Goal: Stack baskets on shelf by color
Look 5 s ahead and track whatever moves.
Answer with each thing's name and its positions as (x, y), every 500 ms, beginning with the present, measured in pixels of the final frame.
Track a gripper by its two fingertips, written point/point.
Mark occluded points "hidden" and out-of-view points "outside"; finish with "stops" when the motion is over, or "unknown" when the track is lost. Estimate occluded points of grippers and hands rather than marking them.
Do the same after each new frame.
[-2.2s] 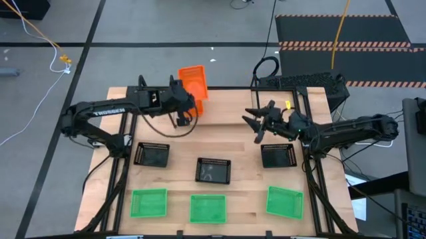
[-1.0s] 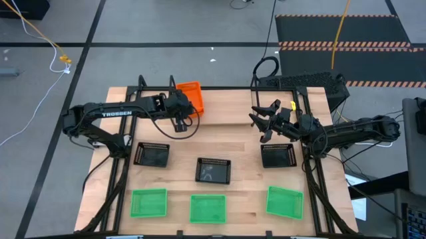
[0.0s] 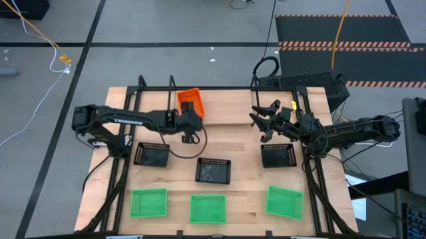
black basket: (152, 155) (152, 155) (152, 155) (152, 155) (152, 155) (152, 155) (152, 155) (152, 155) (152, 153) (153, 145) (171, 131)
robot's left gripper: (198, 114)/(198, 122) (190, 112)/(190, 120) (186, 106)/(186, 113) (188, 108)/(191, 116) (195, 108)/(199, 115) (192, 118)/(196, 126) (177, 125)/(182, 132) (168, 143)/(174, 148) (167, 153)/(170, 156) (174, 156)/(174, 156) (194, 143)/(194, 144)
robot's right gripper: (250, 113)/(252, 107) (250, 113)/(252, 107) (250, 113)/(252, 107) (249, 113)/(251, 107) (251, 130)/(252, 124) (258, 167)/(258, 160) (254, 172)/(255, 165) (244, 158)/(245, 151) (244, 158)/(245, 151) (245, 160)/(246, 153) (246, 163)/(247, 156)

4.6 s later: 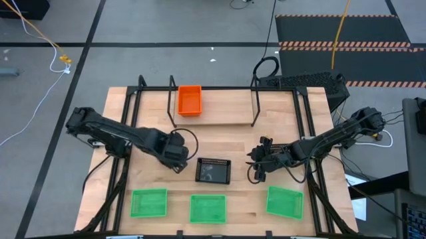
black basket: (154, 143) (176, 127) (198, 111) (216, 99) (215, 103) stops
robot's left gripper: (177, 155)/(177, 155) (200, 140)/(200, 140) (218, 108)/(218, 108) (219, 107)/(219, 108) (218, 111)/(218, 113) (216, 115)/(216, 117) (216, 122)/(216, 124) (207, 167)/(206, 168) (201, 163)/(190, 165) (204, 166)/(198, 168) (201, 170)/(200, 170)

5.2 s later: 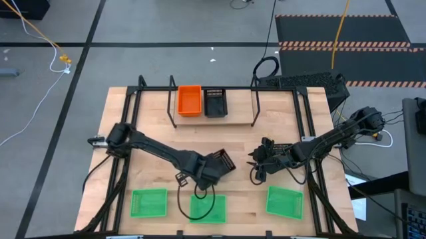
black basket: (218, 165) (229, 119) (221, 103) (216, 98) (215, 100) (214, 101) (214, 102) (214, 102) (214, 103) (215, 106) (215, 107)
robot's left gripper: (201, 170)/(201, 170) (217, 133)/(217, 134) (218, 106)/(218, 107) (214, 109)/(215, 111) (215, 105)/(216, 111) (216, 109)/(217, 113) (216, 109)/(217, 112) (216, 112)/(216, 115) (215, 112)/(215, 114) (212, 118)/(212, 120) (213, 115)/(212, 125)

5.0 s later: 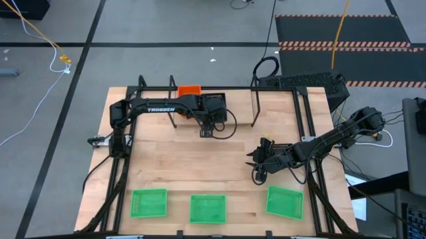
robot's left gripper: (213, 115)/(213, 125) (217, 109)/(218, 120) (212, 103)/(214, 113) (216, 108)/(216, 118) (217, 109)/(217, 119) (217, 110)/(217, 120) (218, 113)/(218, 123) (220, 113)/(219, 124) (252, 141)/(247, 151) (270, 151)/(263, 159) (266, 151)/(259, 157)
robot's right gripper: (245, 162)/(246, 155) (245, 162)/(246, 155) (245, 162)/(246, 155) (245, 162)/(246, 155) (245, 162)/(246, 155) (244, 162)/(246, 155) (244, 162)/(246, 155) (245, 161)/(246, 154) (267, 147)/(266, 140) (276, 138)/(275, 131) (267, 141)/(267, 133)

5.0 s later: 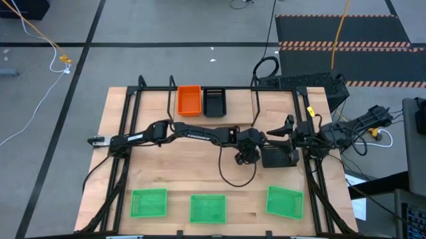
black basket: (278, 155) (274, 150) (248, 138) (226, 121) (216, 97) (214, 98) (215, 102) stops
robot's left gripper: (266, 151)/(259, 157) (263, 154)/(262, 155) (239, 151)/(239, 152) (216, 131)/(215, 132) (211, 107)/(211, 107) (212, 109)/(212, 109) (212, 106)/(212, 112) (211, 110)/(211, 111) (210, 110)/(210, 110) (210, 110)/(210, 116) (210, 111)/(210, 117)

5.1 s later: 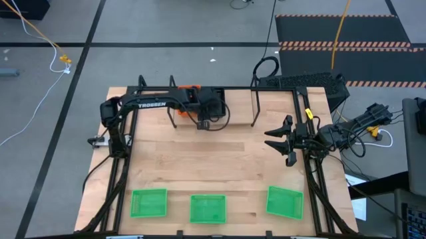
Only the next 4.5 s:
green basket: (148, 202) (148, 202) (148, 202) (148, 202) (148, 202) (148, 202) (148, 202) (150, 201) (160, 183) (207, 117)
robot's left gripper: (209, 108)/(209, 114) (206, 110)/(206, 117) (182, 166)/(179, 169) (159, 193)/(159, 197) (132, 211)/(134, 214) (131, 207)/(136, 213) (165, 195)/(172, 198) (165, 198)/(169, 201) (169, 196)/(169, 196) (212, 127)/(212, 128)
robot's right gripper: (266, 141)/(266, 134) (266, 141)/(265, 134) (267, 140)/(267, 131) (272, 135)/(272, 126) (276, 129)/(278, 120) (272, 126)/(275, 117) (270, 127)/(272, 118) (270, 128)/(272, 118) (270, 128)/(271, 119) (267, 130)/(268, 122)

